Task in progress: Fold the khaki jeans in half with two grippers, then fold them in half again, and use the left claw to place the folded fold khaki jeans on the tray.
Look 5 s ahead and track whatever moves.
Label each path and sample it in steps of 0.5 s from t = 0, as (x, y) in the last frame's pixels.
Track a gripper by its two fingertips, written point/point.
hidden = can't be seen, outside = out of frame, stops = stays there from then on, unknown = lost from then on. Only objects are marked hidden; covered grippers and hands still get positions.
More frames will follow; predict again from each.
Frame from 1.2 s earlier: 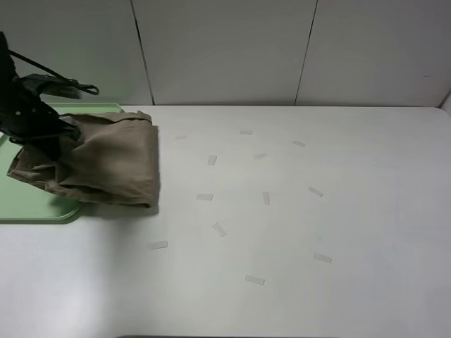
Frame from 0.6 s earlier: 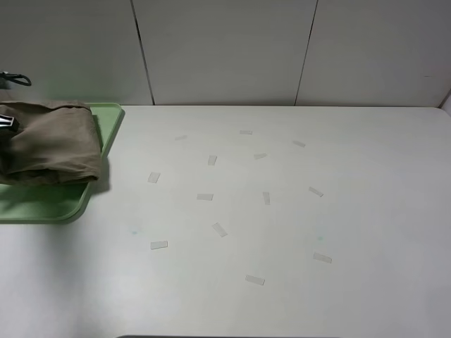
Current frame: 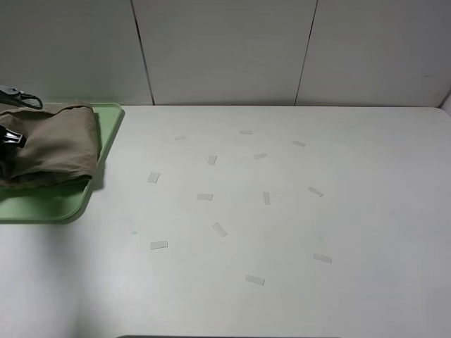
left gripper: (6, 162)/(2, 168) (6, 159)/(2, 166) (21, 152)/(6, 162) (24, 154)/(7, 163) (15, 148)/(2, 154) outside outside outside outside outside outside

